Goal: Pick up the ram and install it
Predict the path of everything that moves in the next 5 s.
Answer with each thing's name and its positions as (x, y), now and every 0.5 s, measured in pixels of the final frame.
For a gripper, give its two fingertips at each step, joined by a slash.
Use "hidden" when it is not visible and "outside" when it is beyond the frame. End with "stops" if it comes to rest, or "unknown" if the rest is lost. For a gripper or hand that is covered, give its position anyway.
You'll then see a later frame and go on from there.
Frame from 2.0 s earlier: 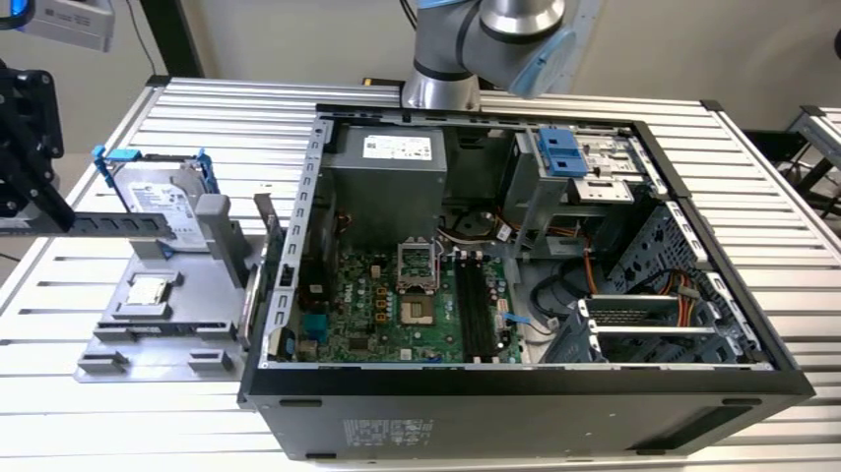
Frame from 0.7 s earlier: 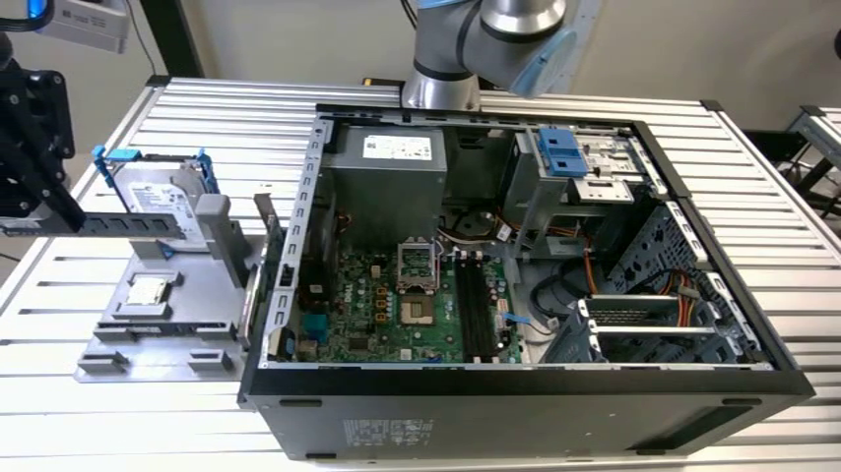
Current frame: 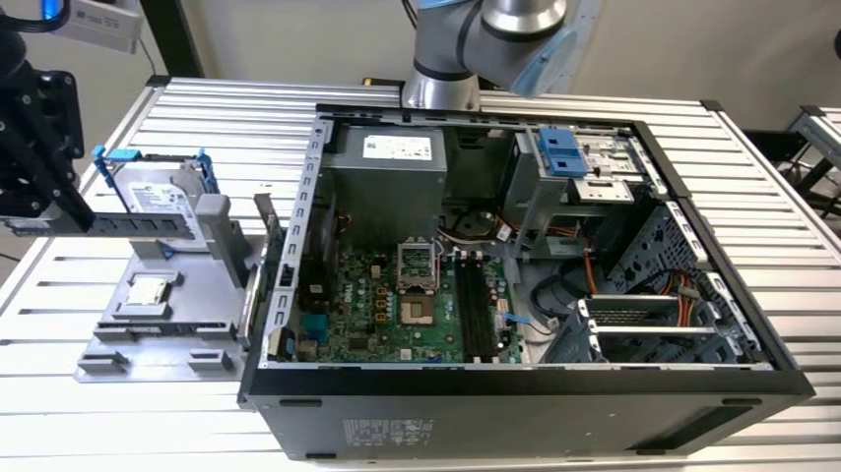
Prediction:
RAM stick: (101, 226) (108, 226) (117, 226) (131, 226) (145, 226) (160, 226) (175, 226) (191, 227) (203, 227) (214, 227) (222, 227)
gripper: (74, 227)/(74, 227) (84, 227)/(84, 227) (85, 227)/(85, 227) (101, 227)/(101, 227) (119, 227)/(119, 227) (136, 228)/(136, 228) (152, 228)/(152, 228) (167, 228)/(167, 228) (180, 228)/(180, 228) (193, 228)/(193, 228) (204, 228)/(204, 228)

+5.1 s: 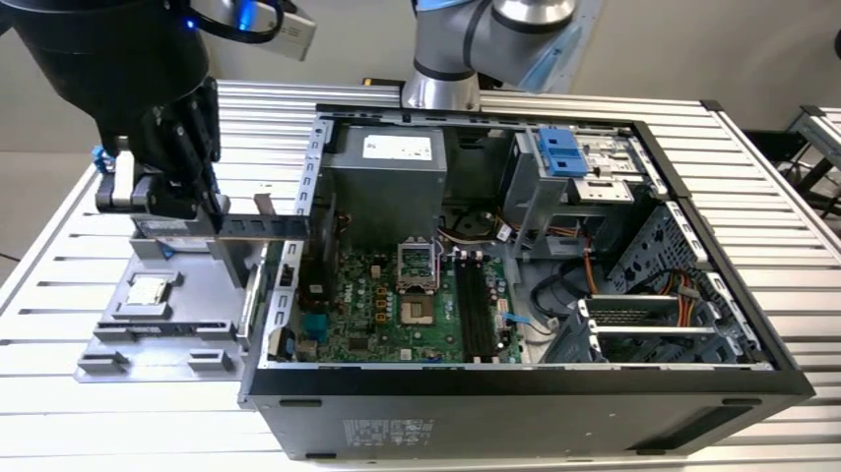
RAM stick: (223, 227) (237, 227) (251, 227) (264, 227) (276, 227) (288, 227) (300, 227) (312, 227) (325, 227) (337, 227) (350, 227)
gripper: (206, 228)/(206, 228) (220, 228)/(220, 228) (233, 228)/(233, 228) (245, 228)/(245, 228) (257, 228)/(257, 228) (269, 228)/(269, 228) (281, 228)/(281, 228) (292, 228)/(292, 228) (304, 228)/(304, 228) (316, 228)/(316, 228) (328, 228)/(328, 228)

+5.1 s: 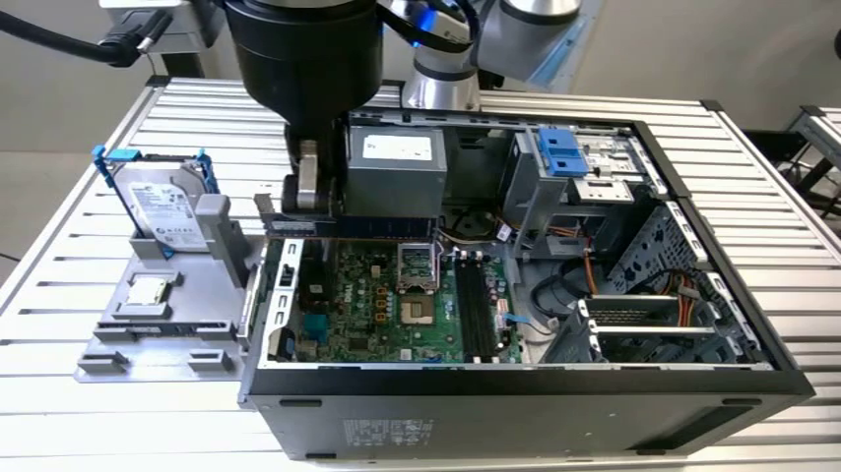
RAM stick: (352, 227) (370, 227) (387, 227) (405, 227) (424, 227) (444, 227) (464, 228) (484, 228) (503, 228) (523, 228) (535, 228)
gripper: (330, 228)/(330, 228) (343, 228)/(343, 228) (364, 229)/(364, 229) (386, 229)/(386, 229) (405, 229)/(405, 229) (423, 229)/(423, 229) (442, 229)/(442, 229) (461, 229)/(461, 229) (481, 229)/(481, 229) (500, 229)/(500, 229) (517, 229)/(517, 229)

